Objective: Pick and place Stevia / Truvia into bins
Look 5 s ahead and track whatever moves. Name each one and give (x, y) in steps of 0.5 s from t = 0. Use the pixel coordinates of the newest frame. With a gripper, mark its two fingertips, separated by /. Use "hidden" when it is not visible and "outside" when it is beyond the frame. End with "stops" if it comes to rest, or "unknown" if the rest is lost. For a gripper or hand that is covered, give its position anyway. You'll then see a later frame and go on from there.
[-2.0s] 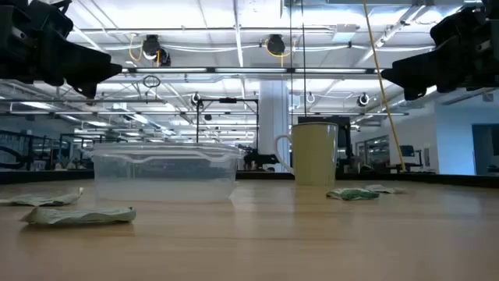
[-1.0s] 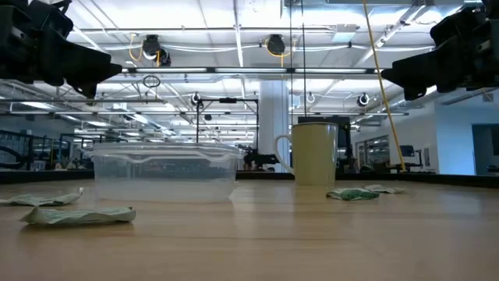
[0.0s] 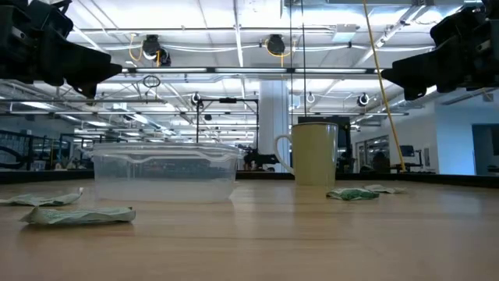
robot's left gripper: (120, 69)/(109, 60) (120, 69)/(109, 60) (120, 69)/(109, 60) (125, 70)/(118, 63) (125, 52)/(119, 41) (125, 50)/(118, 37) (126, 79)/(121, 66) (128, 79)/(123, 66) (107, 82)/(97, 66) (35, 177)/(14, 159) (26, 197)/outside
robot's right gripper: (397, 75)/(388, 82) (397, 75)/(388, 82) (397, 75)/(388, 82) (397, 75)/(388, 82) (397, 75)/(388, 82) (397, 75)/(388, 82) (397, 75)/(388, 82) (396, 67)/(387, 76) (389, 71)/(383, 78) (387, 83)/(382, 88) (385, 66)/(380, 71)

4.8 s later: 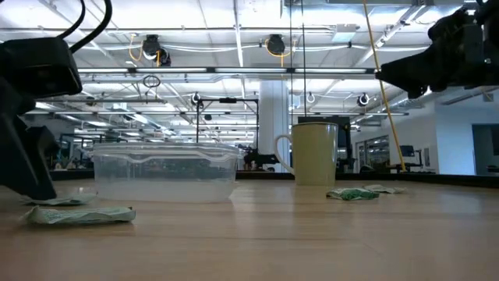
pale green sweetener packet: (58, 199) (38, 201) (30, 201) (30, 201) (28, 201) (116, 125) (150, 156) (158, 182) (158, 187) stops
white and green sweetener packet: (384, 189) (384, 189) (384, 189) (384, 189) (384, 189) (384, 189) (384, 189) (384, 189) (384, 189) (384, 189) (374, 188)
robot's left gripper: (36, 211)/(15, 205) (21, 164)/outside (23, 191)/(10, 183) (1, 215)/outside outside (96, 108)/(96, 108) (148, 151)/(148, 151) (153, 153)/(152, 152) (201, 91)/(199, 86) (216, 72)/(216, 68) (216, 71)/(216, 68)
robot's right gripper: (386, 76)/(381, 82) (385, 65)/(380, 71) (385, 67)/(380, 73) (386, 74)/(381, 78) (386, 79)/(381, 83) (386, 78)/(381, 81) (386, 78)/(381, 81) (387, 84)/(379, 89) (387, 128)/(377, 130) (383, 167)/(377, 166) (375, 179)/(371, 178)

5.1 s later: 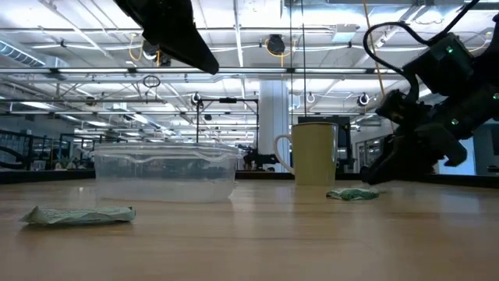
white and green sweetener packet: (371, 188) (369, 189) (358, 181) (305, 140) (276, 98) (271, 96) (269, 100) (266, 98) (244, 101) (202, 116) (201, 160)
robot's left gripper: (216, 71)/(216, 68) (216, 71)/(216, 68) (216, 72)/(216, 68) (226, 75)/(227, 71) (242, 90)/(247, 85) (261, 104)/(269, 96) (259, 101)/(267, 94) (260, 100)/(265, 96) (262, 100)/(262, 100) (180, 106)/(180, 106) (188, 153)/(190, 151)
robot's right gripper: (369, 173)/(365, 172) (361, 173)/(358, 174) (360, 186)/(358, 185) (301, 104)/(301, 104) (264, 75)/(264, 75) (267, 88)/(267, 88) (267, 88)/(267, 88) (264, 78)/(264, 78) stops

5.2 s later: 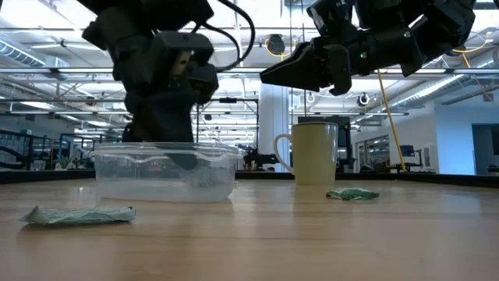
white and green sweetener packet: (201, 177) (201, 182) (200, 186) stops
pale green sweetener packet: hidden hidden hidden hidden hidden hidden (174, 147) (176, 162) (179, 187) stops
robot's left gripper: (190, 167)/(191, 164) (197, 128)/(199, 125) (210, 119)/(212, 118) (208, 174)/(217, 174) (212, 183)/(216, 183) (210, 155)/(210, 155) (180, 99)/(180, 99) (178, 164)/(178, 164) (183, 155)/(183, 153) (191, 126)/(190, 121) (197, 88)/(197, 81)
robot's right gripper: (266, 79)/(265, 77) (267, 85)/(266, 82) (269, 88)/(267, 85) (268, 88)/(267, 86) (269, 91)/(268, 88) (271, 97)/(270, 93) (272, 99)/(270, 96) (270, 93)/(269, 90) (270, 95)/(269, 92) (311, 127)/(302, 125) outside

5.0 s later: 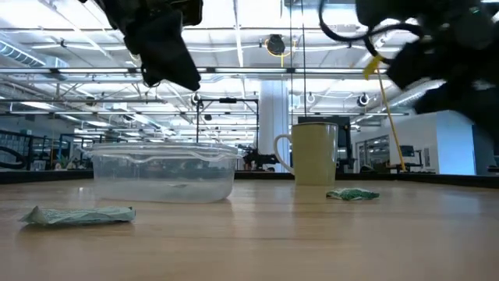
pale green sweetener packet: hidden hidden hidden hidden hidden hidden (174, 92) (149, 141) (137, 188) stops
robot's left gripper: (197, 88)/(197, 81) (197, 88)/(198, 81) (200, 89)/(202, 83) (201, 89)/(202, 83) (201, 89)/(202, 84) (178, 88)/(180, 85) (164, 70)/(168, 68) (164, 73)/(167, 72) (161, 75)/(164, 72) (104, 4)/outside outside
robot's right gripper: outside outside outside outside (443, 115)/(443, 115) (247, 64)/(247, 64) (177, 93)/(177, 93) (176, 127)/(177, 129) (196, 99)/(198, 104) (276, 63)/(275, 66) (302, 53)/(302, 57)

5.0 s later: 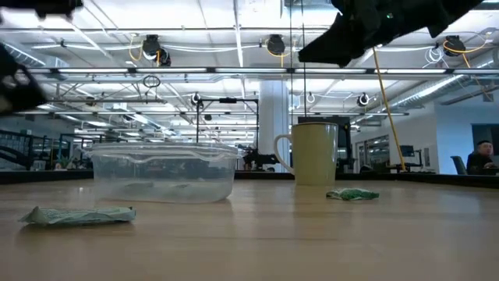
pale green sweetener packet: hidden hidden hidden hidden hidden hidden (33, 137) (161, 152) (160, 173) (161, 180) (161, 180)
robot's left gripper: outside outside outside outside outside outside (47, 154)/(46, 153) (160, 140)/(159, 140) (159, 158)/(156, 158) (190, 96)/(188, 93) (191, 56)/(188, 52)
robot's right gripper: (302, 53)/(302, 57) (308, 49)/(308, 53) (308, 50)/(308, 53) (309, 52)/(308, 55) (309, 52)/(309, 56) (309, 53)/(309, 57) (309, 53)/(309, 56) (308, 51)/(308, 54) (309, 53)/(309, 56) (313, 59)/(312, 62) (335, 100)/(329, 103)

